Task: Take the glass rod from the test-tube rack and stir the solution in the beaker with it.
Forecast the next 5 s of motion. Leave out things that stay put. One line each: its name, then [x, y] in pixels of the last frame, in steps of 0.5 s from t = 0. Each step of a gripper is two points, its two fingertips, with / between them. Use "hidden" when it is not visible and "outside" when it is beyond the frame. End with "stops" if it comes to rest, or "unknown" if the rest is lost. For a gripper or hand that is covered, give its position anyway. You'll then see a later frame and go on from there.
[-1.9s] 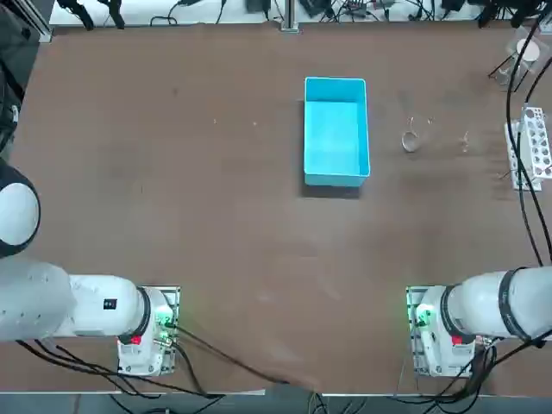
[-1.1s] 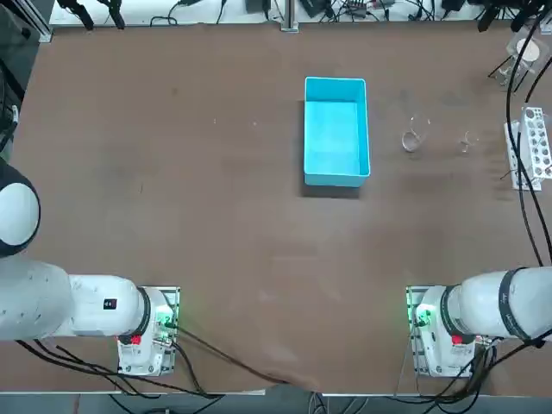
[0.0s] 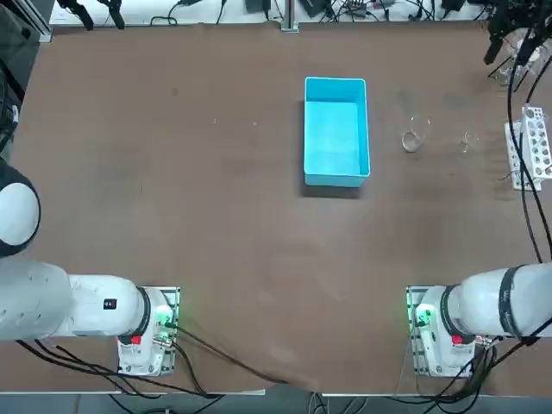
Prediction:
right gripper: [487, 63]/[520, 65] [511, 69]/[546, 70] outside outside outside [532, 138]/[550, 143] [531, 139]/[550, 144] [530, 141]/[545, 147] [532, 142]/[543, 146] [533, 141]/[541, 145] [536, 138]/[543, 142]

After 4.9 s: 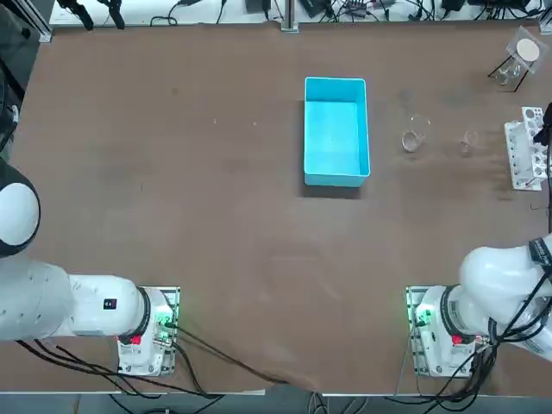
glass rod: [529, 148] [534, 144] [542, 139] [547, 136] hidden [462, 97] [444, 101] [431, 111] [426, 120] [421, 127] [415, 131]
right gripper: [534, 141]/[541, 144] [542, 132]/[548, 135] [546, 128]/[550, 131] outside outside [467, 79]/[475, 82] [446, 87]/[455, 89] [433, 97]/[441, 100] [428, 107]/[436, 110] [422, 115]/[429, 119] [416, 119]/[423, 122]

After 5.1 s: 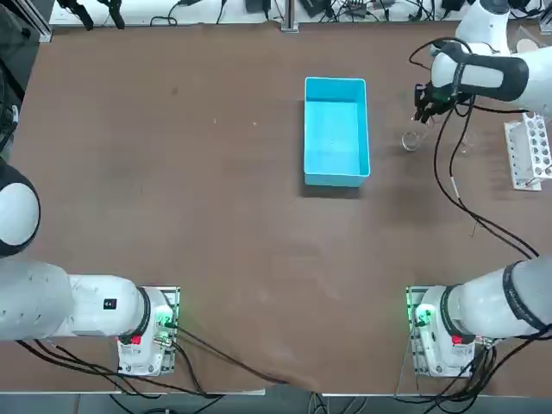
glass rod: [414, 132] [413, 128] [421, 127] [425, 131] [424, 133] [419, 131] [414, 129] [423, 126] [426, 131] [422, 135] [418, 128]
right gripper: [416, 119]/[423, 122] [415, 114]/[422, 117] [423, 113]/[429, 117] [428, 117]/[435, 121] [427, 120]/[433, 124] [421, 117]/[428, 121] [415, 115]/[422, 118] [426, 111]/[432, 116] [430, 118]/[436, 122] [425, 122]/[432, 125] [421, 114]/[428, 118]

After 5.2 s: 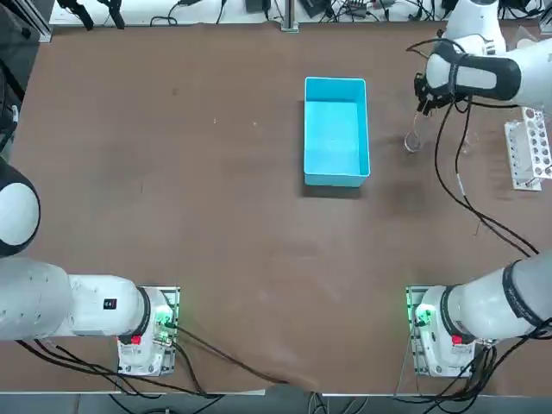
glass rod: [416, 124] [428, 113] [462, 99] [507, 90] [543, 110] hidden hidden hidden [549, 138] [546, 139] [543, 141]
right gripper: [418, 110]/[425, 115] [432, 97]/[439, 102] [469, 80]/[476, 84] [517, 69]/[525, 72] outside outside outside outside outside outside outside

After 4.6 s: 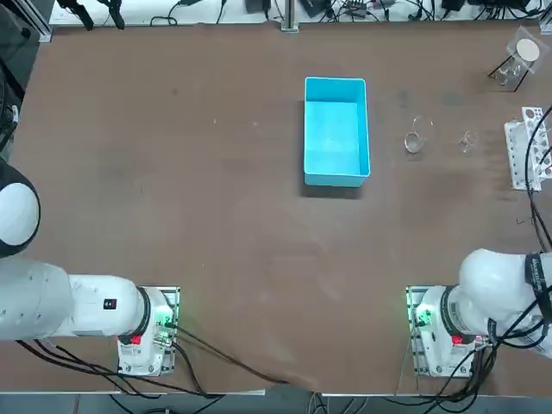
glass rod: [545, 140] [542, 141] [538, 142] [533, 146] [530, 147] stops
right gripper: outside outside [548, 129]/[550, 134] [542, 135]/[549, 138] [537, 134]/[547, 140] [533, 128]/[549, 135] [536, 106]/[550, 112] [534, 73]/[550, 77] [515, 44]/[546, 43] [480, 35]/[513, 33] [469, 39]/[502, 36]

